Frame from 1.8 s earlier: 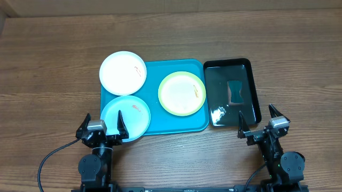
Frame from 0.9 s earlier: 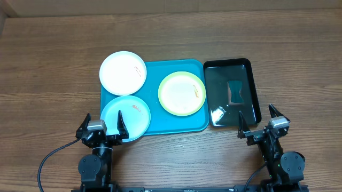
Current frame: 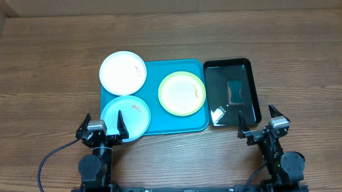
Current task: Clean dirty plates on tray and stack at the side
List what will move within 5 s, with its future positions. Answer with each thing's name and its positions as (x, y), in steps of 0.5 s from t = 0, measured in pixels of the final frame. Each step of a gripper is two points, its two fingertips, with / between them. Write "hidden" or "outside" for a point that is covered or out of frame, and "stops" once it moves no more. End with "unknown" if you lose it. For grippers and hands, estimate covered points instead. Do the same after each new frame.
robot's left gripper: (90, 114)/(119, 111) (90, 114)/(119, 111) (90, 114)/(119, 111) (94, 113)/(122, 111) (103, 118)/(132, 120) (121, 91)/(140, 90) (153, 96)/(154, 96) (155, 96)/(162, 96) (155, 97)/(160, 97) (156, 94)/(162, 94) (158, 97)/(161, 97)
robot's right gripper: (240, 112)/(269, 106) (240, 112)/(269, 106) (240, 112)/(269, 106) (240, 112)/(269, 106) (240, 112)/(269, 106) (239, 114)/(265, 108) (245, 95)/(275, 93) (238, 80)/(261, 81) (234, 78)/(253, 79) (233, 76)/(252, 77) (232, 76)/(251, 76)

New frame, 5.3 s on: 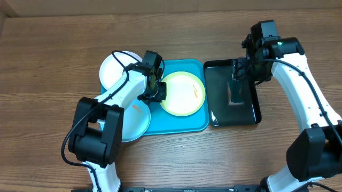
robot's right gripper: (232, 76)/(251, 76) (230, 79)/(251, 79) (229, 83)/(249, 83) (229, 83)/(249, 83) (228, 85)/(248, 85) (227, 86)/(247, 86) (228, 94)/(244, 94) (229, 96)/(243, 96) (236, 96)/(236, 96) (238, 89)/(238, 89) (238, 90)/(238, 90)

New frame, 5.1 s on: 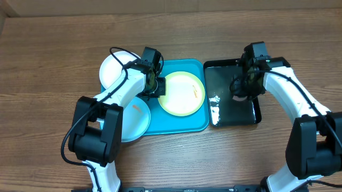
green and pink sponge: (239, 89) (236, 89) (233, 88) (222, 75) (198, 75) (189, 85) (188, 89) (180, 93) (193, 86) (214, 74) (192, 78)
robot's right gripper: (239, 91)/(239, 91) (234, 91)/(234, 91) (232, 91)/(233, 91) (224, 74)/(225, 74) (189, 80)/(189, 80) (192, 87)/(192, 87) (192, 90)/(192, 90) (182, 96)/(182, 96) (187, 83)/(187, 83) (225, 78)/(225, 78) (188, 82)/(188, 82)

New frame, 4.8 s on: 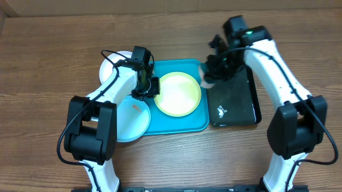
green and pink sponge: (206, 75) (187, 82) (190, 85) (188, 88) (184, 93) (182, 98) (181, 94) (180, 90) (209, 91) (238, 92) (238, 92)
robot's right gripper: (204, 79)/(204, 79) (186, 82)/(186, 82) (189, 89)/(189, 89) (191, 89)/(191, 89) (179, 103)/(179, 103) (193, 92)/(194, 92) (181, 91)/(181, 91) (179, 93)/(180, 93) (228, 78)/(229, 78) (237, 94)/(237, 95) (237, 94)/(237, 94)

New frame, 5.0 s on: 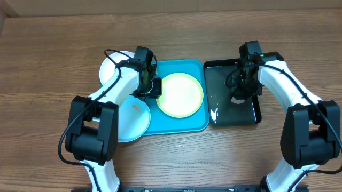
yellow plate: (180, 95) (182, 95) (185, 83) (189, 71) (225, 66) (231, 61) (232, 60) (225, 72) (155, 59) (89, 69) (71, 87)
green and pink sponge: (238, 92) (238, 90) (259, 81) (280, 72) (284, 74) (285, 74) (285, 74) (284, 74) (268, 73) (235, 73) (219, 77)
robot's left gripper: (155, 96)/(159, 95) (156, 96)/(160, 96) (158, 98)/(158, 98) (165, 69)/(166, 69) (204, 59)/(204, 59) (215, 53)/(215, 53) (216, 54)/(216, 54) (197, 64)/(198, 64) (125, 62)/(125, 62) (60, 85)/(60, 85) (55, 105)/(55, 105)
robot's right gripper: (237, 94)/(237, 94) (237, 91)/(237, 91) (251, 72)/(251, 72) (279, 75)/(279, 75) (282, 76)/(282, 76) (282, 76)/(282, 76) (282, 76)/(282, 76) (282, 76)/(282, 77) (273, 74)/(273, 74) (226, 77)/(226, 77) (219, 79)/(219, 79)

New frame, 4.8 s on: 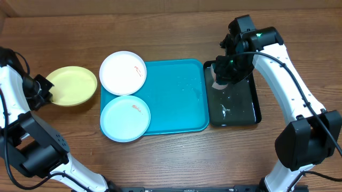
yellow plate: (71, 86) (72, 89) (73, 92) stops
light blue plate: (125, 118) (125, 118) (125, 118) (125, 118) (125, 118) (125, 118) (125, 118) (126, 119) (143, 118) (162, 110) (175, 102)
robot's left gripper: (52, 101)/(52, 101) (56, 108)/(56, 108) (51, 112)/(61, 101) (83, 114)/(92, 102) (97, 120)/(109, 113) (91, 117)/(105, 109) (100, 129)/(107, 126) (104, 132)/(104, 132) (120, 129)/(120, 129) (144, 111)/(145, 111) (150, 105)/(151, 105)

